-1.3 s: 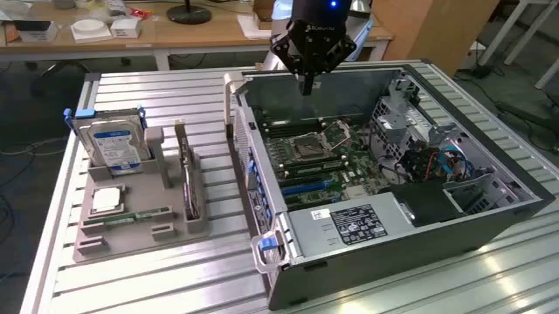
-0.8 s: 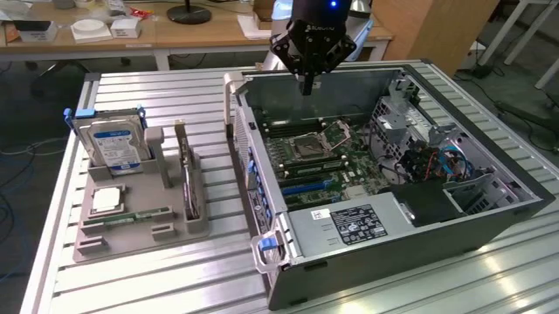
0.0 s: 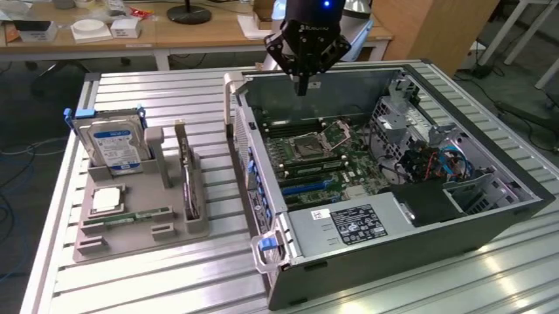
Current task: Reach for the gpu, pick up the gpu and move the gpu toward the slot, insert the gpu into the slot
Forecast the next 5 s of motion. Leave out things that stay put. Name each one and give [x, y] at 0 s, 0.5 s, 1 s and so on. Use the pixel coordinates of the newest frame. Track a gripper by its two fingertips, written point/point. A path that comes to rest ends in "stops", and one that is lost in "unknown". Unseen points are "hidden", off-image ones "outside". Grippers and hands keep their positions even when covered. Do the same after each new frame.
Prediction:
gripper: [299, 95]/[298, 95] [295, 95]/[294, 95] [291, 95]/[291, 95] [287, 96]/[287, 96] [284, 96]/[284, 96] [281, 96]/[281, 96] [276, 97]/[276, 97] [271, 97]/[271, 97] [265, 98]/[265, 98] [257, 98]/[257, 98] [252, 99]/[252, 99]

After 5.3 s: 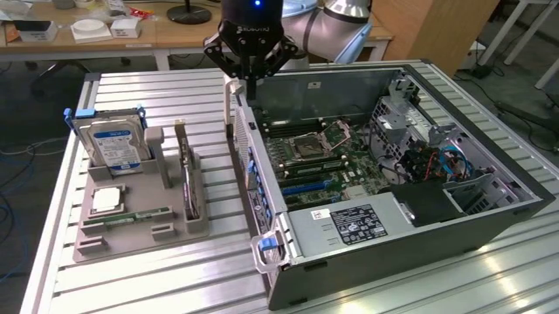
gripper: [249, 99]/[249, 99] [244, 100]/[244, 100] [237, 100]/[236, 100] [228, 101]/[228, 101] [219, 102]/[219, 102] [210, 103]/[210, 103] [201, 104]/[201, 104] [193, 105]/[192, 105] [186, 105]/[186, 105] [182, 106]/[181, 106] [181, 106]/[181, 106]

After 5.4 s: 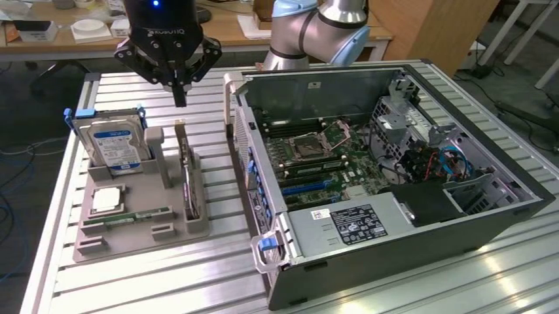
gripper: [181, 106]/[181, 106] [182, 106]/[181, 106] [188, 106]/[175, 106] [194, 105]/[168, 106] [197, 106]/[163, 109] [196, 115]/[161, 118] [197, 123]/[162, 125] [197, 128]/[163, 131] [197, 132]/[163, 135] [197, 137]/[164, 140] [198, 142]/[165, 145]

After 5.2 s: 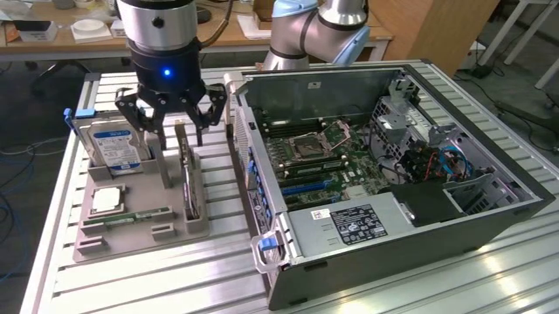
gripper: [198, 145]/[166, 148] [199, 149]/[167, 152] [197, 153]/[165, 156] [196, 157]/[165, 160] [197, 161]/[166, 164] [198, 165]/[167, 169] [198, 170]/[168, 173] [199, 175]/[169, 178] [200, 178]/[170, 182] [201, 181]/[171, 185] [201, 185]/[172, 188]

